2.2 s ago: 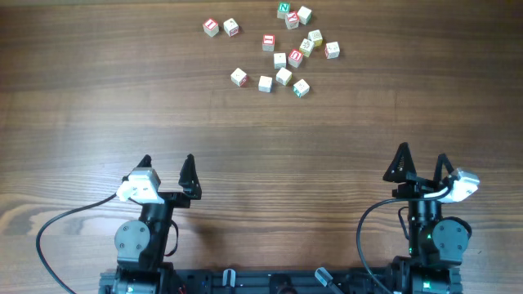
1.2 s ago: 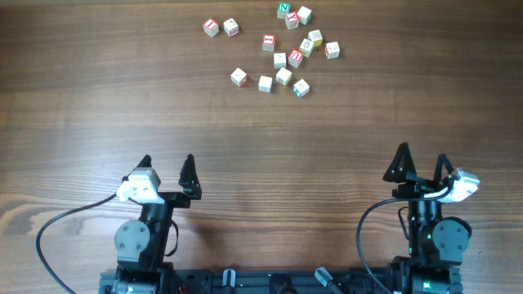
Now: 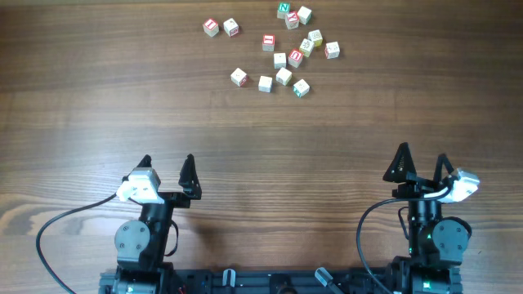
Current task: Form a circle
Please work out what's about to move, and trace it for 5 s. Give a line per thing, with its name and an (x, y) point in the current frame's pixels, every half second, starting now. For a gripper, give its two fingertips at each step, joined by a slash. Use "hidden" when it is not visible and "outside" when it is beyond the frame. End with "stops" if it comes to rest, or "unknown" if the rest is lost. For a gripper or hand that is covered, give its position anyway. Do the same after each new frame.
robot's left gripper: (149, 155)/(190, 154) (156, 161)/(197, 163) (148, 135)/(192, 136) (166, 122)/(207, 121) (172, 123)/(211, 124) (168, 95)/(210, 93) (182, 73)/(224, 71) (239, 30)/(277, 34) (258, 43)/(289, 46) (256, 42)/(282, 44) (261, 44)/(272, 44)

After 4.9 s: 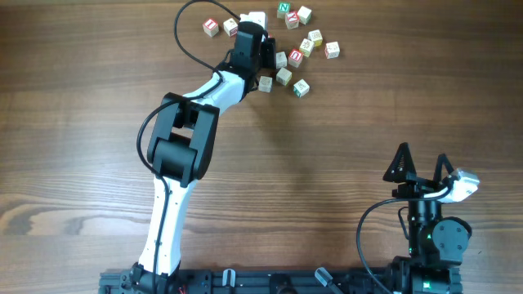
robot's left gripper: (259, 43)/(274, 44) (257, 17)/(269, 18) (240, 72)/(253, 70) (261, 117)/(275, 114) (271, 84)/(303, 88) (281, 90)/(307, 108) (285, 98)/(295, 105) (280, 77)/(308, 98) (289, 78)/(312, 97) (294, 87)/(311, 102) (298, 96)/(306, 103)

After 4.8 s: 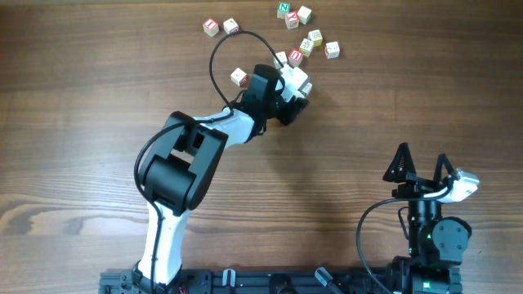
robot's left gripper: (296, 94)/(307, 104) (284, 97)/(291, 102) (274, 111)/(282, 112) (265, 107)/(275, 107) (255, 117)/(265, 114) (246, 128)/(260, 118) (251, 126)/(264, 117) (252, 131)/(264, 120) (271, 115)/(272, 114) (283, 141)/(283, 141) (272, 126)/(272, 126)

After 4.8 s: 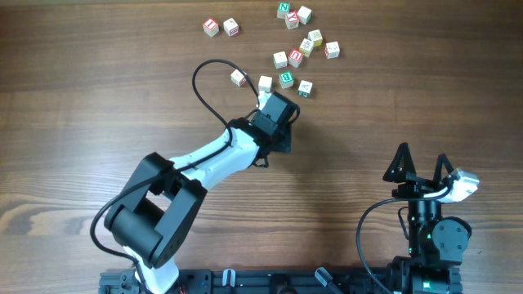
robot's left gripper: (277, 134)/(277, 134) (266, 124)/(266, 124) (271, 113)/(271, 113) (265, 114)/(265, 114) (274, 93)/(274, 93) (219, 116)/(223, 116) (193, 116)/(196, 114) (182, 103)/(208, 89) (196, 101)/(228, 83) (203, 104)/(234, 87) (203, 106)/(234, 88)
robot's right gripper: (405, 144)/(440, 155) (405, 144)/(440, 155) (405, 144)/(440, 155) (405, 144)/(440, 155) (405, 144)/(440, 155) (404, 144)/(436, 155) (356, 166)/(369, 159) (347, 116)/(369, 124) (296, 35)/(330, 39) (278, 29)/(305, 39) (289, 47)/(308, 58)

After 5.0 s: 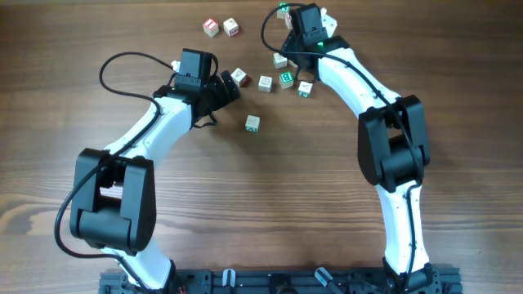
wooden block with red U face: (295, 58) hidden hidden hidden hidden (277, 118) stops
wooden block with green B face: (286, 80) (286, 80) (286, 80) (286, 80) hidden hidden (286, 80) hidden hidden hidden (273, 146)
robot's left gripper: (203, 106)/(234, 88) (203, 105)/(234, 88) (203, 105)/(234, 88) (191, 114)/(220, 94) (183, 117)/(210, 94) (185, 115)/(212, 92) (190, 112)/(217, 90) (191, 112)/(218, 89) (192, 112)/(219, 90) (199, 123)/(229, 102) (189, 138)/(214, 111)
robot's right gripper: (289, 47)/(308, 58) (292, 54)/(303, 62) (302, 61)/(312, 65) (276, 89)/(287, 93) (270, 112)/(280, 116) (259, 70)/(296, 79) (274, 67)/(303, 68) (282, 78)/(292, 78) (305, 81)/(316, 82) (285, 145)/(294, 147) (267, 138)/(279, 140)

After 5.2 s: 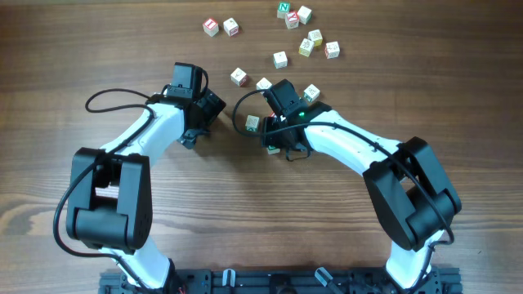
robot's left gripper: (194, 135)/(217, 108) (217, 116)/(217, 116) (239, 115)/(239, 115) (238, 116)/(239, 116) (242, 120)/(242, 119) (244, 120)/(244, 120) (244, 120)/(244, 120) (244, 120)/(244, 120) (244, 120)/(244, 120) (246, 120)/(246, 120) (236, 127)/(237, 127)
robot's right gripper: (261, 137)/(284, 140) (296, 132)/(297, 132) (284, 160)/(284, 160) (276, 156)/(276, 156) (273, 150)/(273, 150) (280, 154)/(280, 155) (283, 140)/(283, 140) (278, 143)/(278, 143) (274, 145)/(275, 145) (287, 143)/(287, 143) (300, 135)/(300, 136)

